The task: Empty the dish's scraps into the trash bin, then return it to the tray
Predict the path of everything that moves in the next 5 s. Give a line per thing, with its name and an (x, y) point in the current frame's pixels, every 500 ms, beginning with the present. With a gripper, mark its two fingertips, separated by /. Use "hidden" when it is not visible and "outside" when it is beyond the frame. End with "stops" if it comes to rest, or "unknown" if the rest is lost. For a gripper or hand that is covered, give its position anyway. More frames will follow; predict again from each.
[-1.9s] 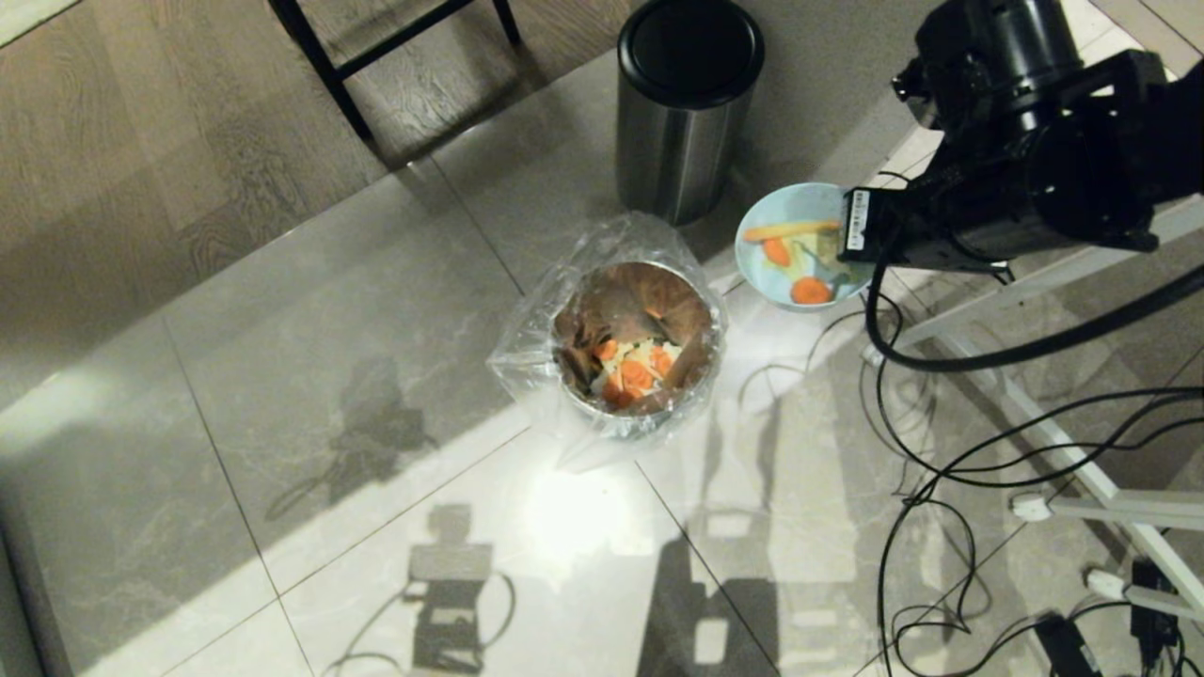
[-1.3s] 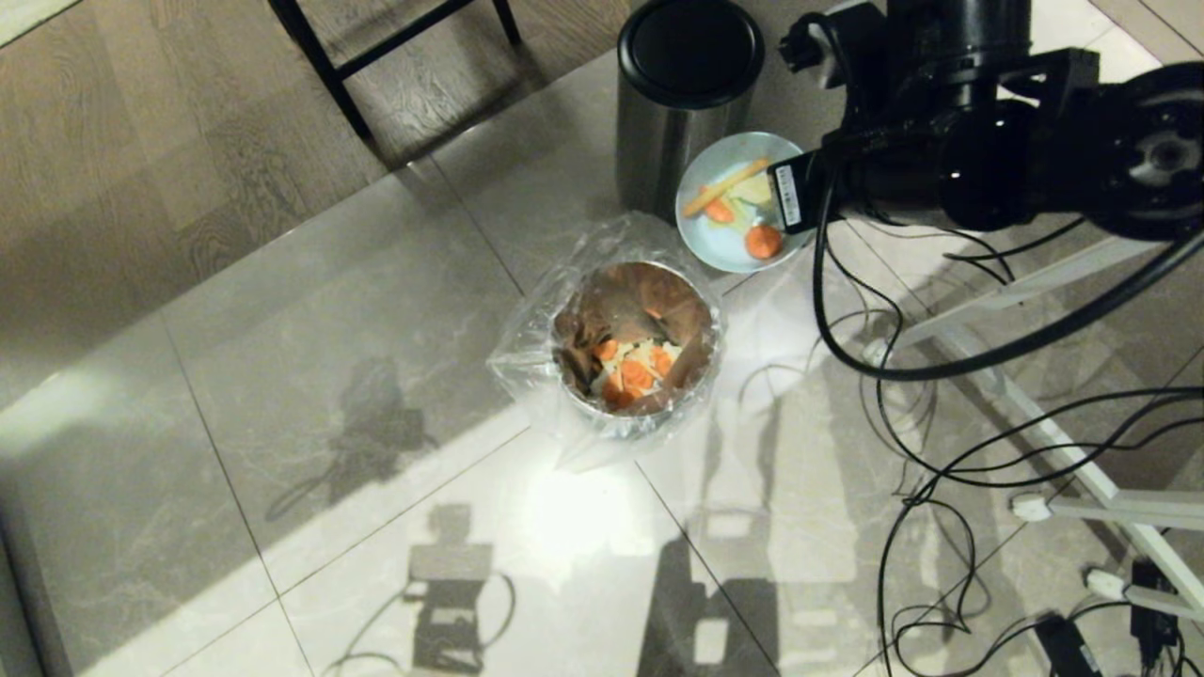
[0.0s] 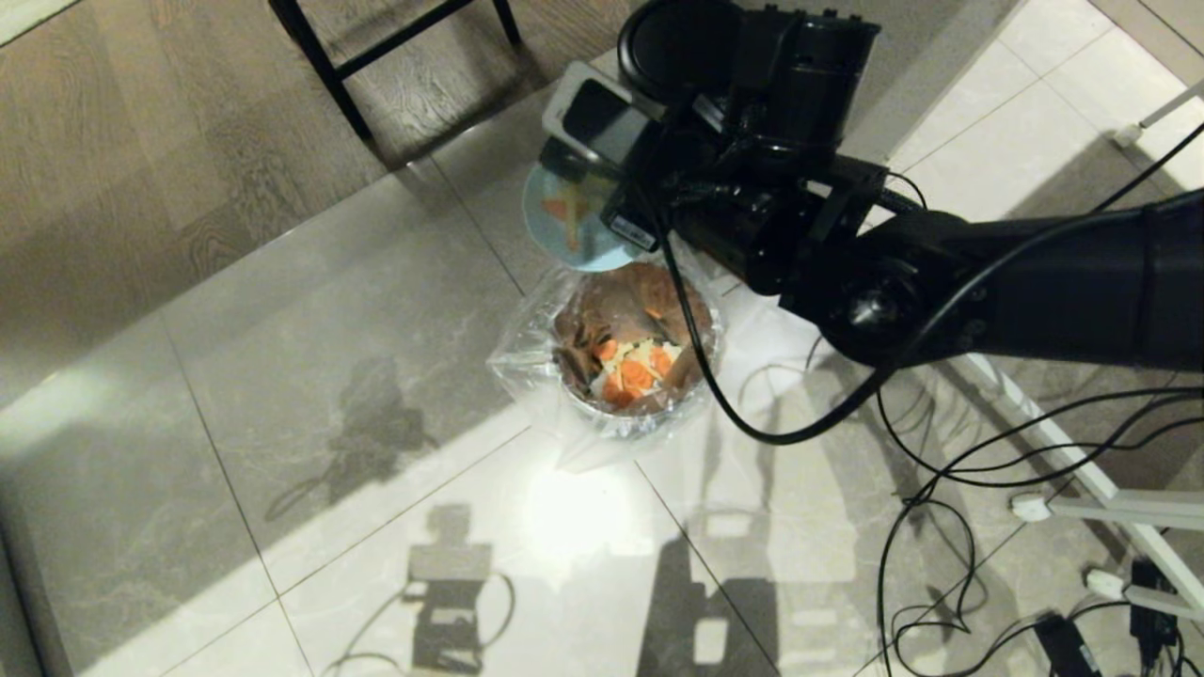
light blue bowl: (589, 207) (565, 201) (566, 203) (570, 223) (595, 248) (620, 270) (620, 266) (619, 255) (647, 256) (672, 226) (638, 178)
carrot and cabbage scraps: (574, 209) (555, 213) hidden (563, 226) (591, 257) (618, 286) (620, 289) (623, 284) (653, 290) (670, 267) hidden
robot's right gripper: (609, 146)/(612, 141) (572, 136)/(573, 131) (562, 149)/(562, 143) (562, 169)/(563, 164) (595, 204)/(595, 200) (605, 230)/(605, 226) (601, 237)/(599, 233) (593, 233)/(592, 230) (620, 244)/(618, 242) (643, 215)/(642, 213) (618, 156)/(616, 154)

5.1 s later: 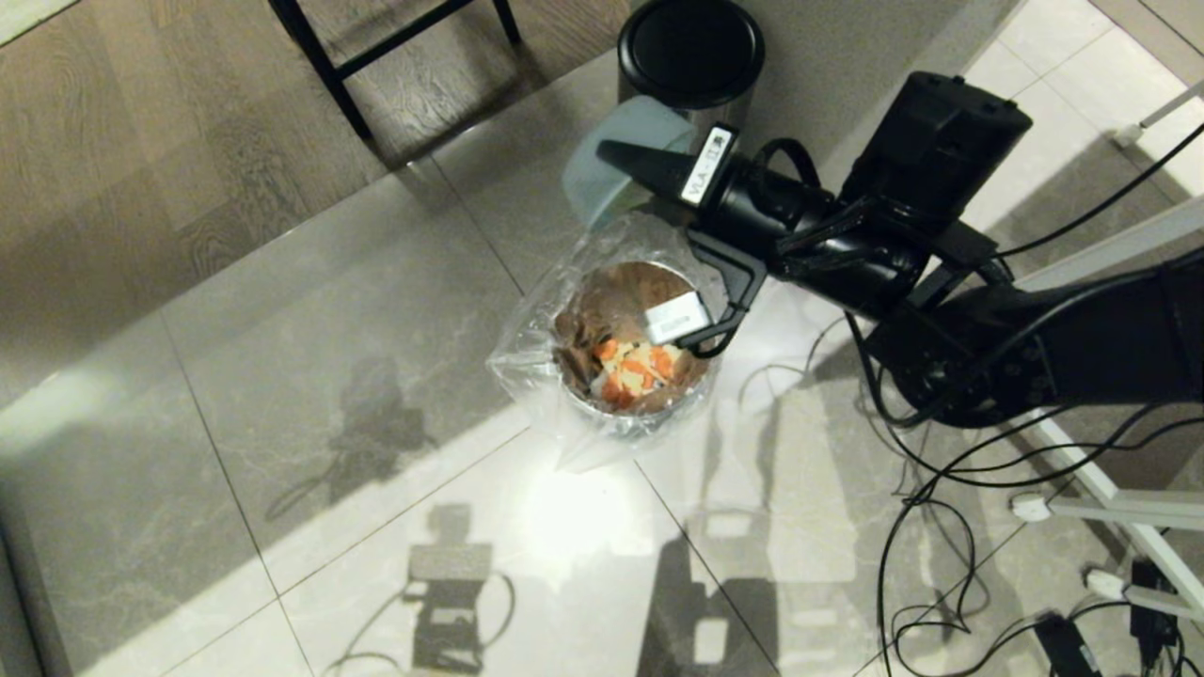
light blue bowl: (628, 165) (605, 185) (603, 207) (601, 215) (598, 239) (598, 248) (599, 226) (617, 219) (633, 173) (637, 130) (629, 99)
carrot and cabbage scraps: hidden hidden (619, 286) (622, 352) (628, 356) (634, 359) stops
robot's right gripper: (598, 150)/(596, 147) (568, 165)/(567, 163) (576, 196)/(574, 193) (575, 195)/(574, 193) (566, 196)/(565, 193) (567, 213)/(566, 210) (570, 206)/(569, 203) (585, 206)/(584, 203) (598, 139)/(597, 135) (624, 97)/(623, 91) (615, 36)/(616, 28)

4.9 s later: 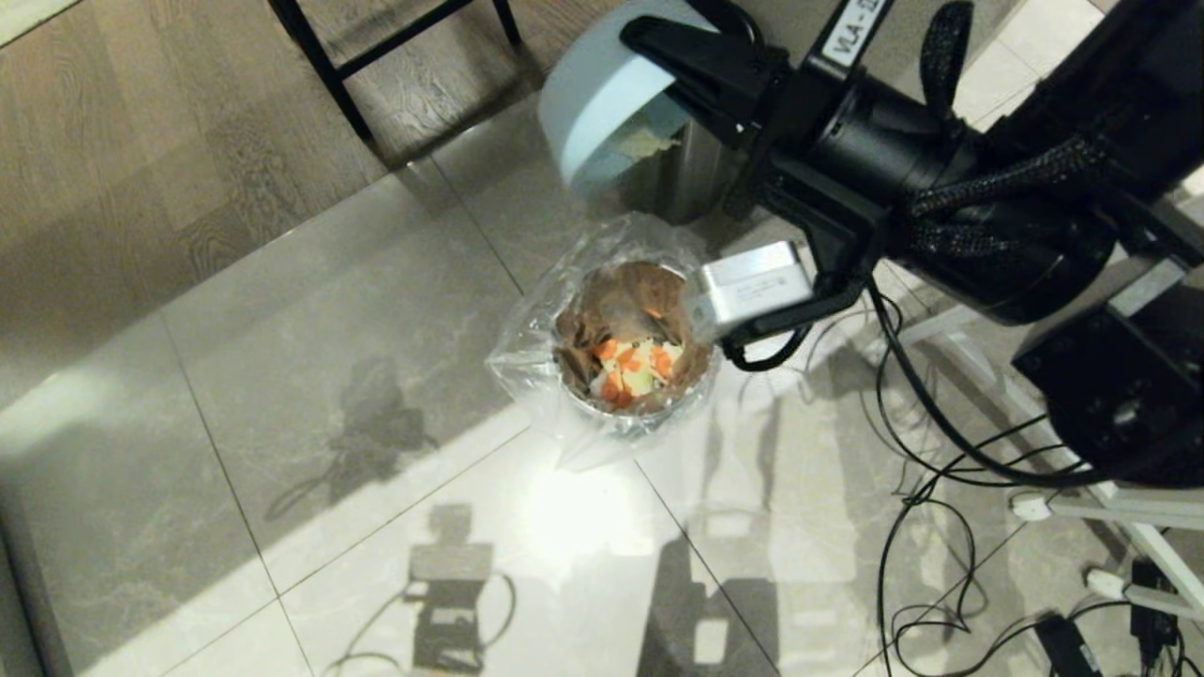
light blue bowl: (636, 103) (610, 84) (595, 53) (593, 46) (595, 45) (601, 46) (612, 51) (622, 53) (640, 68) (665, 107) (689, 193)
robot's right gripper: (619, 37)/(619, 30) (607, 16)/(609, 7) outside outside outside outside outside outside outside (664, 48)/(665, 41) (694, 156)/(696, 151)

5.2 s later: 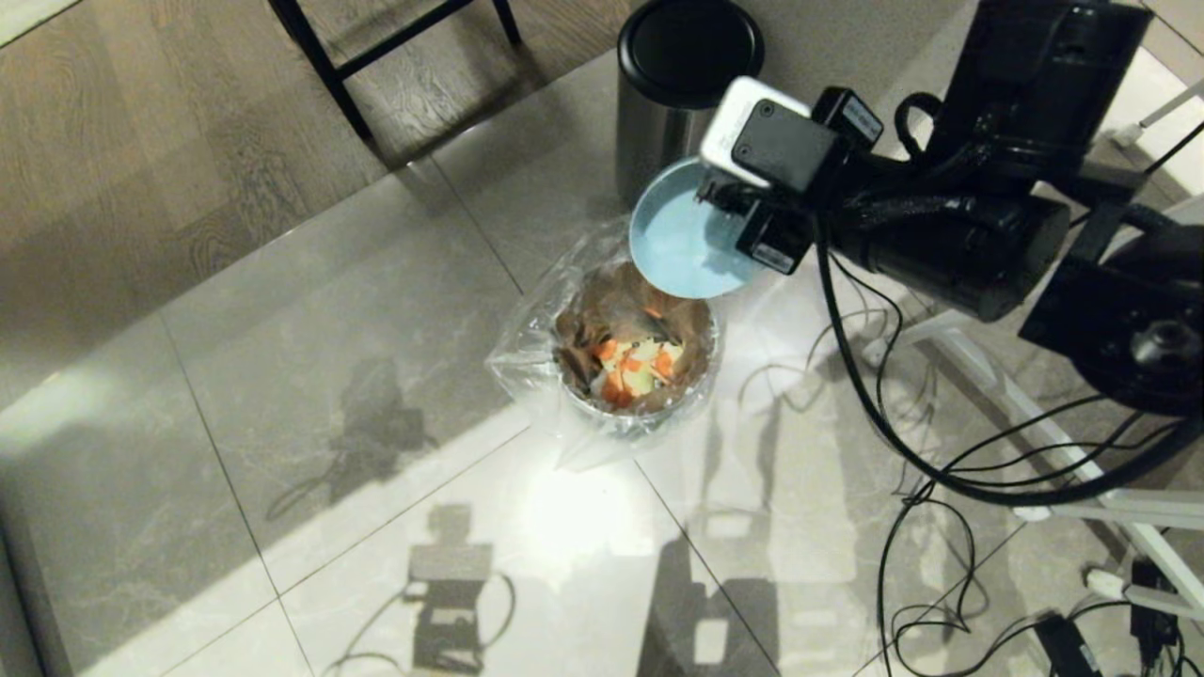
light blue bowl: (698, 228) (715, 235) (789, 270) (876, 311) (963, 352) (995, 411) (1027, 470) (1065, 582) (1095, 638) (1119, 671) (1135, 670)
robot's right gripper: (718, 162)/(721, 157) (748, 177)/(751, 174) (783, 227)/(787, 224) (901, 279)/(905, 277) (1013, 338)/(1018, 338) (1077, 375)/(1082, 375) (1090, 456)/(1095, 456) (1127, 575)/(1133, 575) (1158, 663)/(1164, 663) outside outside

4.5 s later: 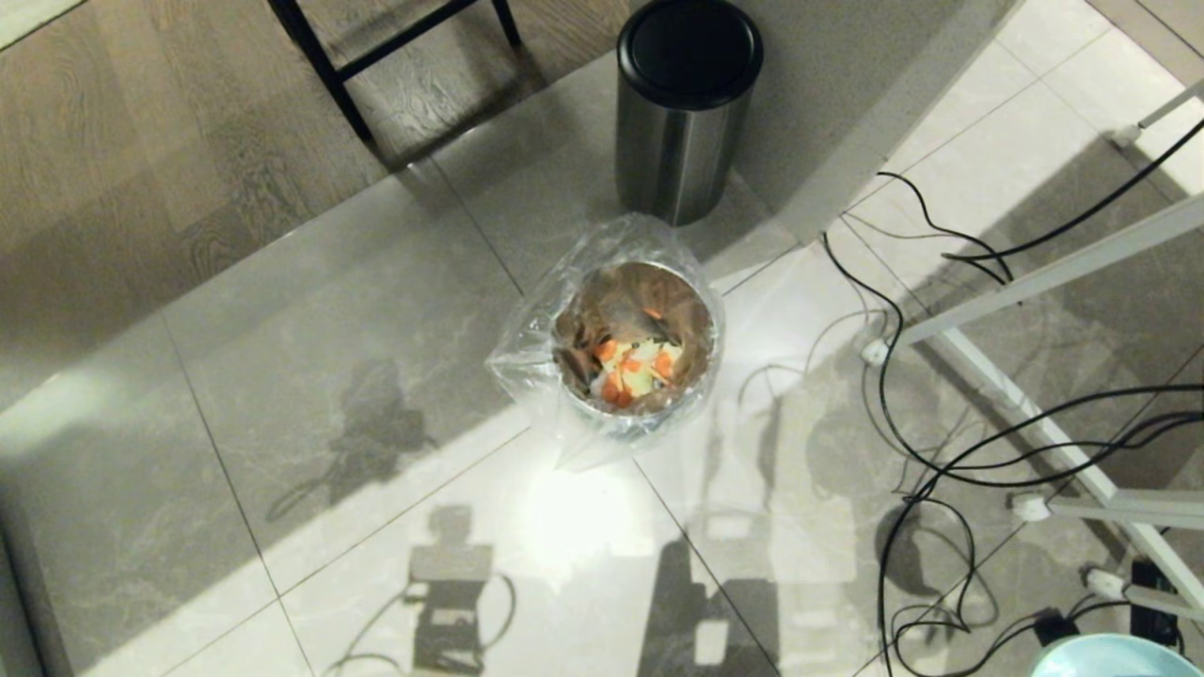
light blue bowl: (1117, 671) (1134, 670) (1150, 669) (1163, 668) stops
carrot and cabbage scraps: (636, 367) (636, 367) (636, 367) (636, 367) (636, 367) (636, 373) (635, 393) (634, 417) (633, 441) (632, 465) (630, 489)

